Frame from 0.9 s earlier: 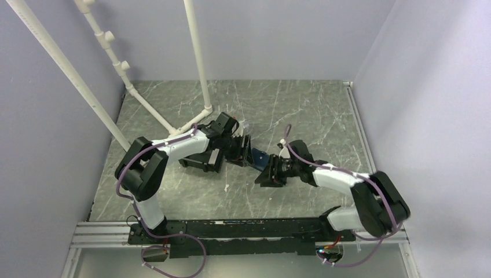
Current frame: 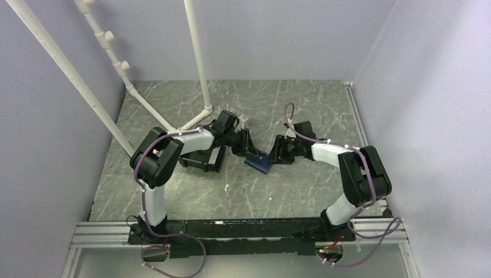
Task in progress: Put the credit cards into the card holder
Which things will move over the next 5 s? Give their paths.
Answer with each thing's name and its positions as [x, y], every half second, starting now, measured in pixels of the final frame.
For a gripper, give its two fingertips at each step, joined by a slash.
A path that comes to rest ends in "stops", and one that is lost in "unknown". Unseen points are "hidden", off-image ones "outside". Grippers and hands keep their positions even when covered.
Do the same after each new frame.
robot's right gripper: [266, 160]/[272, 162] [262, 157]/[270, 159] [260, 149]/[263, 148] [257, 153]/[262, 151] [261, 152]/[261, 152] [260, 152]/[260, 152] [258, 156]/[258, 156] stops

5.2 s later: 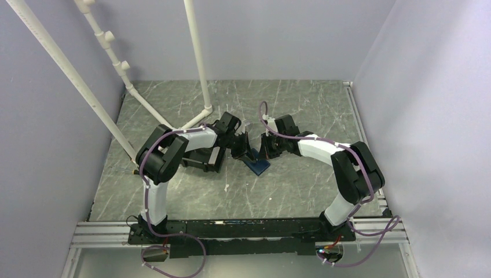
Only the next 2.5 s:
robot's left gripper: [254, 161]/[254, 161] [254, 161]/[254, 161] [254, 161]/[254, 161] [248, 158]/[252, 157] [232, 106]/[243, 114] [168, 80]/[191, 101]
robot's right gripper: [258, 158]/[258, 158] [257, 159]/[257, 159] [257, 159]/[257, 159] [252, 158]/[257, 158] [276, 110]/[297, 104] [334, 98]/[365, 94]

